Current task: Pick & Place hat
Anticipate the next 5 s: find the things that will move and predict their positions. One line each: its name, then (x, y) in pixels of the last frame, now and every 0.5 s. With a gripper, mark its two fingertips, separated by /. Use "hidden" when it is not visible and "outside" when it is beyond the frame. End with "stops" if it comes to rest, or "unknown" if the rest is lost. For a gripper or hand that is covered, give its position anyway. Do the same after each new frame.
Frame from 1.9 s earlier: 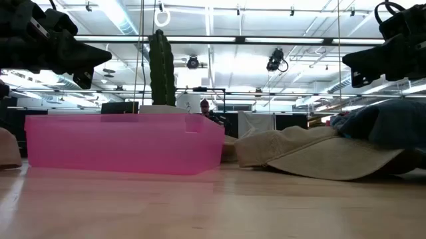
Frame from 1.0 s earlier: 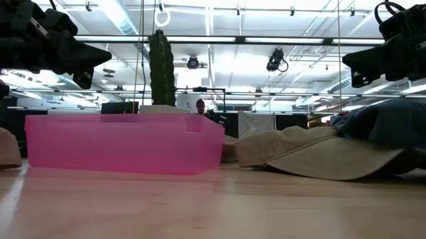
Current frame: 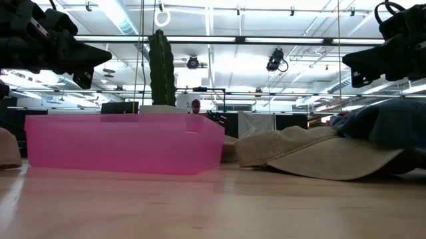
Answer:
robot's left gripper: (110, 55)/(110, 55) (110, 55)/(110, 55) (110, 55)/(110, 55) (110, 55)/(110, 55) (116, 57)/(116, 57) (117, 59)/(117, 59) (111, 15)/(111, 14) outside outside outside outside
robot's right gripper: (347, 60)/(344, 61) (347, 60)/(344, 61) (347, 60)/(344, 61) (345, 61)/(343, 62) (345, 40)/(343, 42) (349, 8)/(347, 11) outside outside outside outside (317, 6)/(317, 9)

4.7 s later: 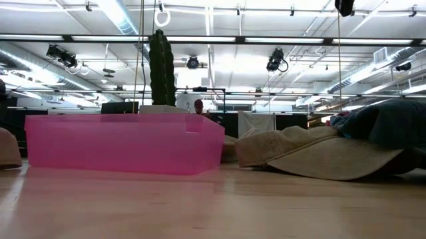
tan baseball cap: (5, 149) (5, 149) (5, 149) (5, 149) (5, 149) (5, 149) (5, 150) (3, 152) (18, 116) (52, 46) (108, 22)
robot's left gripper: outside outside (55, 4)/outside outside outside outside outside outside outside outside outside
robot's right gripper: outside (328, 28)/(329, 30) (317, 40)/(318, 43) (317, 44)/(317, 47) (314, 41)/(314, 44) stops

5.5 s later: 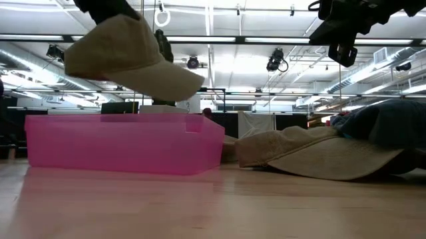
tan baseball cap: (130, 61) (120, 88) (118, 102) (99, 111) (98, 119) (103, 125) (101, 126) stops
robot's left gripper: (136, 19)/(136, 19) (136, 54)/(136, 54) (130, 63)/(130, 63) (117, 71)/(117, 71) (119, 83)/(119, 83) (121, 86)/(121, 86) (117, 89)/(117, 89) (115, 104)/(115, 104) (104, 112)/(105, 108) (115, 91)/(116, 81) (94, 95)/(96, 84)

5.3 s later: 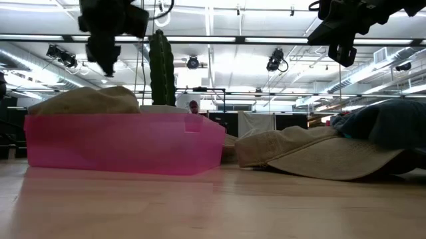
dark blue denim cap: (389, 126) (389, 126) (389, 126) (389, 126) (389, 126) (389, 126) (390, 118) (391, 76) (392, 34) (369, 10) (323, 6)
robot's left gripper: (111, 74)/(111, 60) (145, 29)/(147, 15) outside outside outside stops
robot's right gripper: (310, 41)/(309, 43) (311, 40)/(310, 43) outside (360, 8)/(360, 8) (417, 48)/(418, 50) (401, 97)/(416, 115) (391, 120)/(413, 144) (425, 127)/(425, 129) (416, 40)/(416, 40) outside outside

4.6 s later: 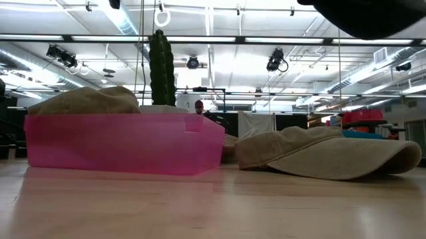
dark blue denim cap: (363, 7) (313, 5) (296, 9) (302, 52) (293, 93) (288, 118) (289, 131) (289, 135) hidden hidden hidden
robot's right gripper: outside outside outside (311, 40)/(311, 40) (303, 78)/(303, 78) (302, 106)/(302, 106) (305, 116)/(305, 116) (305, 127)/(305, 127) (301, 129)/(304, 131) (290, 112)/(302, 124) (298, 67)/(303, 81)

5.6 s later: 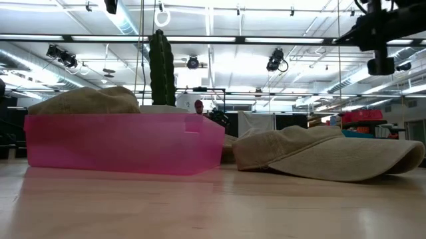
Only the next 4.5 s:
khaki baseball cap: (328, 153) (328, 153) (328, 153) (328, 153) (328, 153) (328, 153) (328, 153) (324, 153) (308, 153) (294, 153)
robot's right gripper: (335, 43)/(335, 43) (361, 27)/(361, 27) (395, 41)/(395, 41) (421, 46)/(421, 46) outside outside (390, 102)/outside (383, 132)/(420, 161) (366, 136)/(390, 158) (366, 138)/(367, 140)

